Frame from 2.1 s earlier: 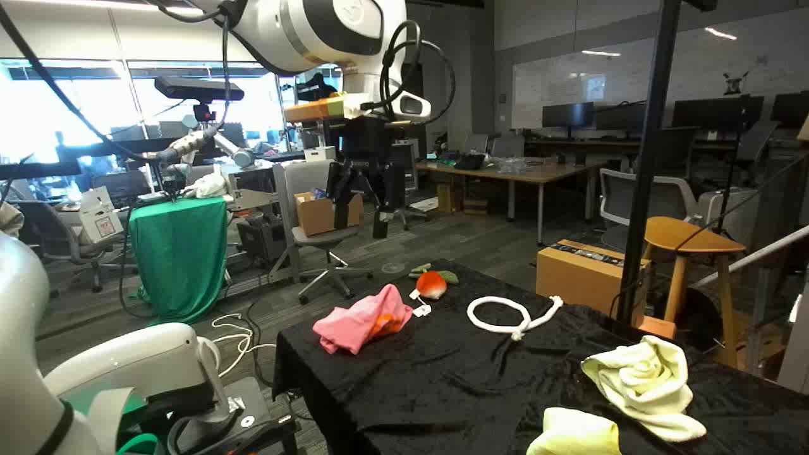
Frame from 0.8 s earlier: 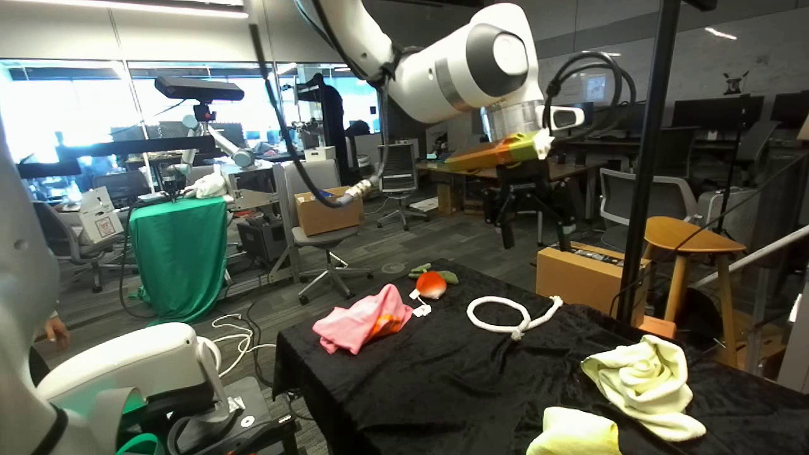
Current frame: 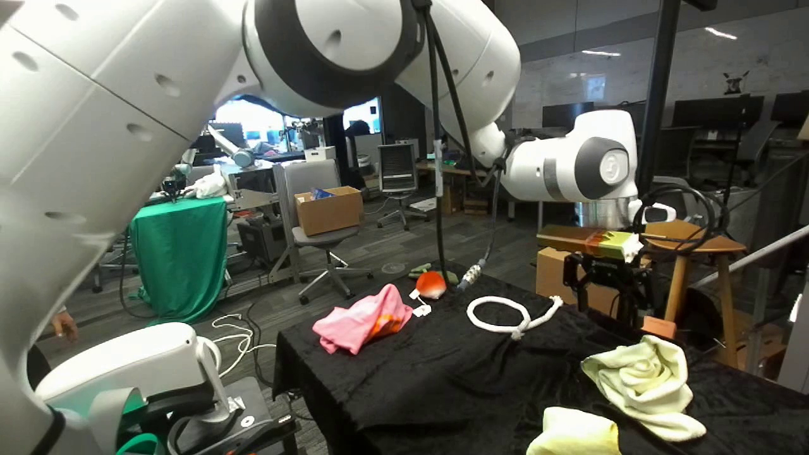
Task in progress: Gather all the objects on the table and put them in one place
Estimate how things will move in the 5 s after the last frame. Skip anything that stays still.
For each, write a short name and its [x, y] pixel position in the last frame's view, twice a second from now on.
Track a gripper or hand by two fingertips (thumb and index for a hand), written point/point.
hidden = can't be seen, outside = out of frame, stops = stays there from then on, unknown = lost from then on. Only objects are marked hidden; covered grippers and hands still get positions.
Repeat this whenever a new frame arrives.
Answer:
pale green towel: [645, 385] [645, 385] [645, 387] [648, 390] [645, 378] [631, 344] [617, 310] [582, 298] [547, 317] [536, 375] [541, 428]
human hand: [59, 335]/[72, 343] [59, 337]/[72, 344] [60, 339]/[72, 346] [62, 340]/[72, 348] [62, 344]/[72, 351] [63, 349]/[77, 353] [64, 354]/[81, 356] [63, 356]/[82, 355] stops
gripper: [639, 328]/[587, 312] [665, 362]/[612, 340] [665, 386]/[615, 362] [655, 398]/[633, 386] [639, 369]/[635, 367] [633, 304]/[628, 302] [623, 280]/[618, 279] [586, 277]/[582, 275] [549, 295]/[545, 292] [530, 367]/[527, 362] [530, 431]/[529, 426]

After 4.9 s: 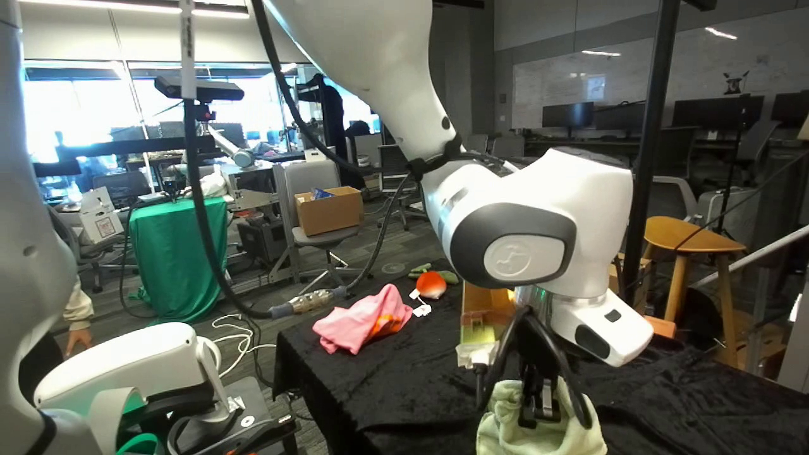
human hand: [67, 353]/[87, 353] [67, 354]/[86, 354] [68, 354]/[87, 354] [69, 351]/[87, 352] [67, 348]/[80, 353] [57, 351]/[66, 361] [51, 355]/[61, 364] [43, 360]/[54, 371] stops
gripper: [528, 426]/[527, 421] [539, 450]/[541, 440] outside/[548, 425] [554, 407]/[550, 365] [551, 292]/[530, 272] [544, 255]/[510, 246] [560, 267]/[516, 261] [565, 295]/[520, 289] [566, 308]/[522, 301] [561, 326]/[519, 316] [551, 336]/[510, 324]

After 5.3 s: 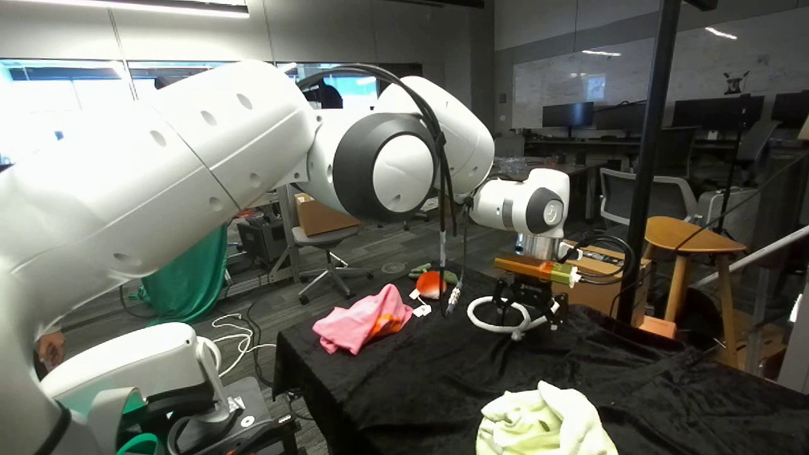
white rope: [511, 316] [511, 316] [511, 316] [511, 316] [511, 316] [513, 315] [516, 314] [524, 309] [534, 304] [544, 299] [567, 287]
gripper: [548, 340]/[507, 327] [545, 342]/[505, 329] [542, 340]/[501, 327] [542, 343]/[502, 329] [533, 345]/[510, 337] [527, 337]/[522, 335] [547, 324]/[542, 322] [585, 296]/[580, 294] [600, 272]/[595, 270] [599, 270]/[593, 268] [593, 260]/[587, 257]

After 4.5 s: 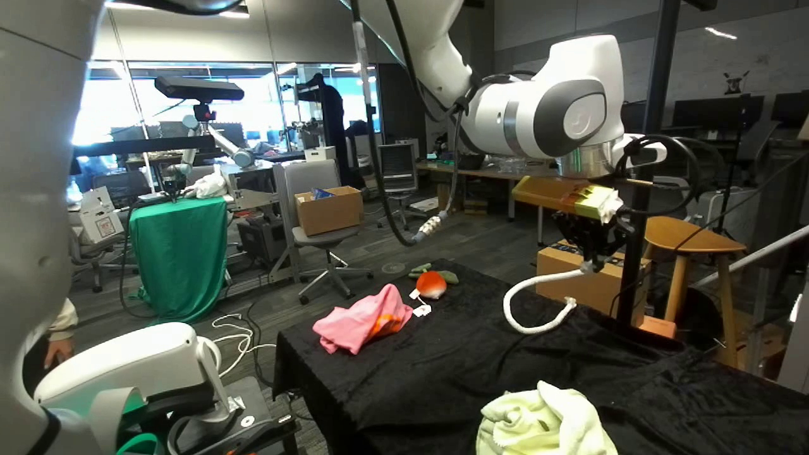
white rope: [545, 298] [570, 286] [601, 260] [620, 237] [647, 254] [667, 273] [638, 308] [572, 339] [537, 366] [533, 387] [537, 404]
gripper: [599, 270]/[593, 268] [592, 258]/[586, 255] [590, 193]/[585, 190] [590, 143]/[585, 140] [605, 135]/[601, 131] [622, 146]/[619, 141] [578, 179]/[575, 175] [493, 231]/[491, 229] [461, 256]/[457, 255] [472, 290]/[467, 289] [496, 332]/[490, 331]

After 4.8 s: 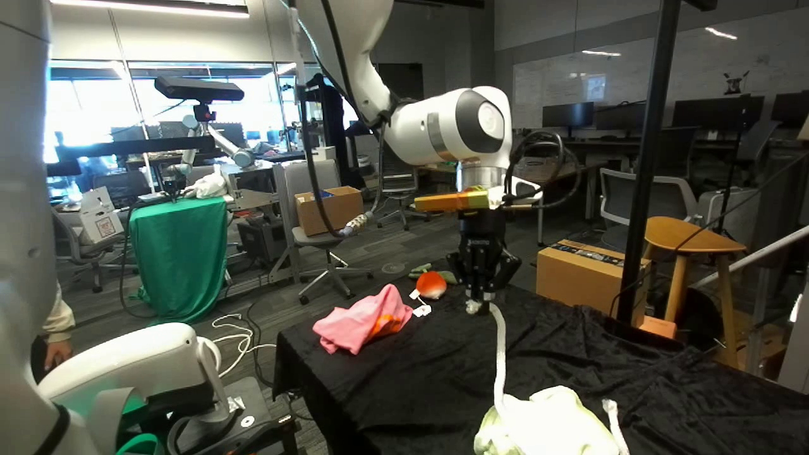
white rope: [533, 399] [541, 410] [549, 419] [558, 423] stops
human hand: [47, 369]/[64, 367] [48, 369]/[65, 367] [49, 369]/[66, 367] [48, 368]/[65, 367] [51, 363]/[66, 364] [61, 350]/[70, 357] [68, 339]/[76, 348] [72, 335]/[78, 344] [73, 332]/[78, 342] stops
gripper: [485, 314]/[480, 313] [510, 355]/[504, 353] [526, 377]/[521, 374] [538, 390]/[530, 382] [550, 384]/[522, 358] [536, 309]/[498, 296] [485, 254]/[450, 254] [462, 256]/[430, 255] [444, 267]/[416, 263] [426, 270]/[399, 262] [422, 276]/[396, 267]

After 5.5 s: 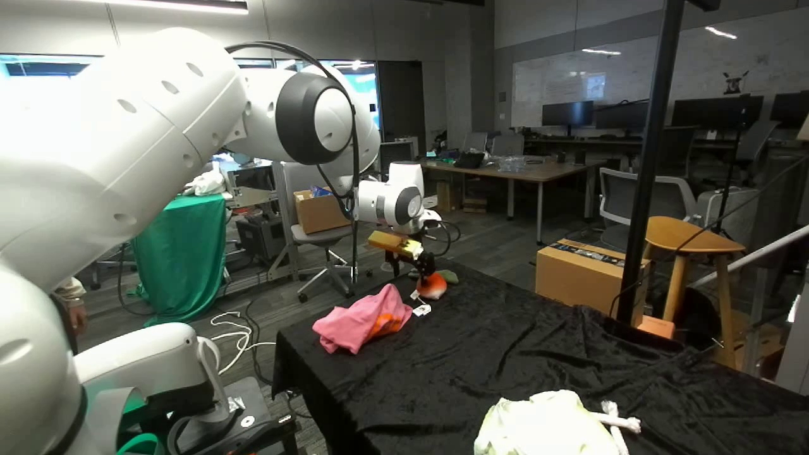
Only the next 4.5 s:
red plush radish with green leaves: [432, 282] [436, 281] [439, 281] [442, 282] [444, 282] [456, 278] [491, 276] [525, 294] [528, 332] [530, 369]
human hand: [73, 327]/[78, 337] [73, 328]/[79, 338] [73, 329]/[80, 339] outside outside outside [66, 349]/[75, 355] [63, 355]/[76, 358] stops
gripper: [424, 283]/[398, 275] [432, 279]/[407, 271] [441, 280]/[417, 274] [447, 285]/[425, 280] [444, 285]/[436, 282] [453, 279]/[450, 279] [490, 270]/[486, 269] [535, 295]/[531, 293] [538, 340]/[534, 337] [531, 372]/[528, 368]

